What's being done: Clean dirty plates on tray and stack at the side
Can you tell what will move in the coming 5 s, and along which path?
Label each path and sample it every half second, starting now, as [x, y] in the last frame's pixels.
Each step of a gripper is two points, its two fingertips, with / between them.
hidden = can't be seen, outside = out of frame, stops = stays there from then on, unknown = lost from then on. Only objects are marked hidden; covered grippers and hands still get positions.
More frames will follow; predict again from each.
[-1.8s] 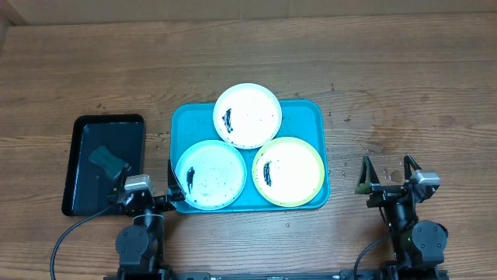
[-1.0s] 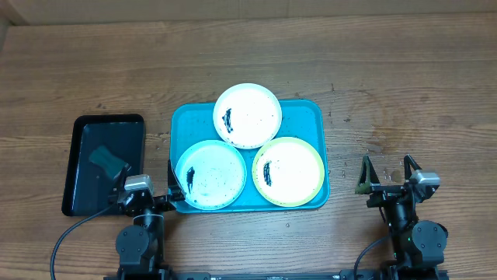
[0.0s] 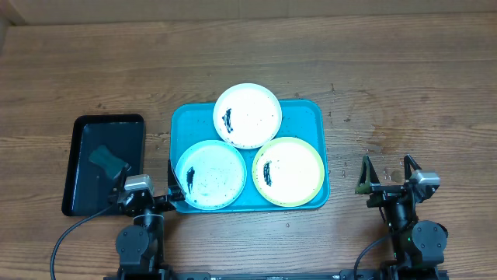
robot's left gripper: [127, 169]/[168, 161] [127, 169]/[168, 161] [127, 169]/[168, 161] [127, 169]/[168, 161] [126, 166]/[168, 159] [135, 148]/[182, 161] [118, 133]/[167, 131] [106, 135]/[147, 121] [97, 168]/[127, 142] [97, 181]/[123, 154] [109, 166]/[118, 157]

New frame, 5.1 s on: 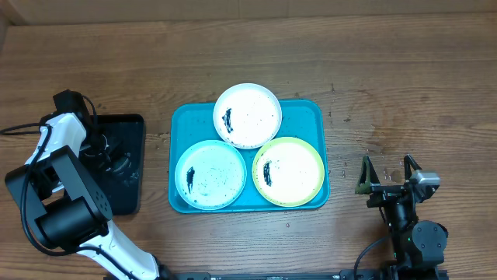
dark green sponge: [111, 159] [113, 160] [116, 162] [116, 159] [116, 159] [117, 159] [118, 160] [118, 161] [123, 158] stops
robot's left gripper: [113, 161]/[114, 160] [103, 178]/[127, 151] [123, 169]/[127, 164] [112, 174]/[133, 150] [95, 163]/[117, 140] [100, 159]/[111, 148] [105, 176]/[128, 150] [134, 165]/[134, 165] [120, 170]/[140, 141] [116, 168]/[128, 154] [126, 164]/[127, 163]

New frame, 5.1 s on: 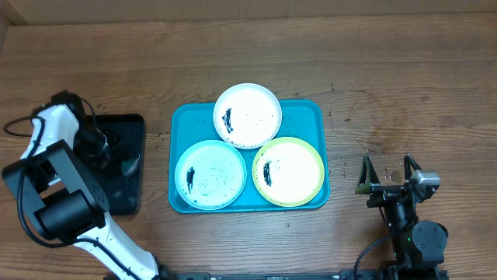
dark green sponge: [122, 160] [105, 143] [97, 146] [84, 144] [85, 146] [98, 151] [109, 156] [109, 157] [105, 151] [101, 147] [97, 136]
robot's left gripper: [125, 162]/[125, 162] [101, 130]/[101, 130] [110, 164]/[110, 164] [77, 135]/[77, 135] [93, 157]/[93, 157] [111, 157]/[111, 157] [106, 157]/[106, 157] [106, 159]/[106, 159] [99, 150]/[99, 150] [92, 149]/[92, 149] [94, 140]/[94, 140]

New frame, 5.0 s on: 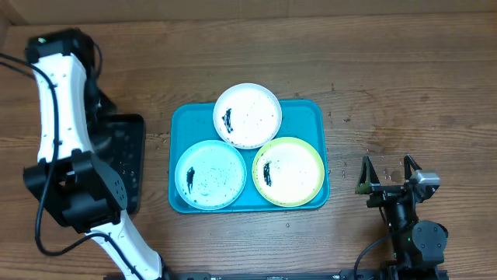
dark green sponge: [97, 135] [153, 117] [228, 166] [226, 173] stops
robot's left gripper: [95, 136]/[95, 136] [161, 111]/[162, 111] [228, 165]/[228, 165] [221, 173]/[230, 171] [202, 167]/[216, 161] [150, 150]/[191, 138] stops
robot's right gripper: [366, 157]/[405, 157] [366, 157]/[405, 157] [366, 157]/[405, 157] [366, 157]/[405, 157] [366, 157]/[405, 157] [360, 157]/[396, 152] [359, 190]/[381, 156] [361, 131]/[390, 135] [290, 128]/[312, 129] [259, 145]/[273, 144] [236, 158]/[250, 155]

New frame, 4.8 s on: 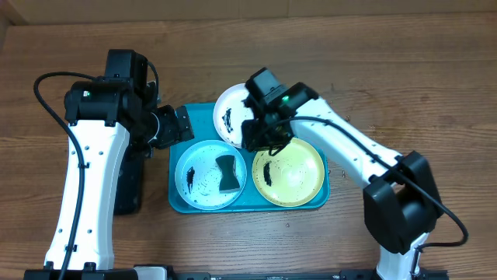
robot's left gripper: [152, 149]/[190, 134] [152, 149]/[190, 134] [151, 149]/[191, 134] [153, 149]/[192, 134] [163, 165]/[200, 150] [167, 164]/[200, 152] [191, 170]/[213, 163] [208, 169]/[228, 163] [211, 174]/[231, 168] [214, 174]/[233, 169] [219, 175]/[233, 171]
robot's right gripper: [243, 149]/[257, 147] [237, 159]/[250, 155] [236, 158]/[248, 154] [239, 162]/[249, 159] [241, 160]/[246, 158] [242, 163]/[245, 162] stops

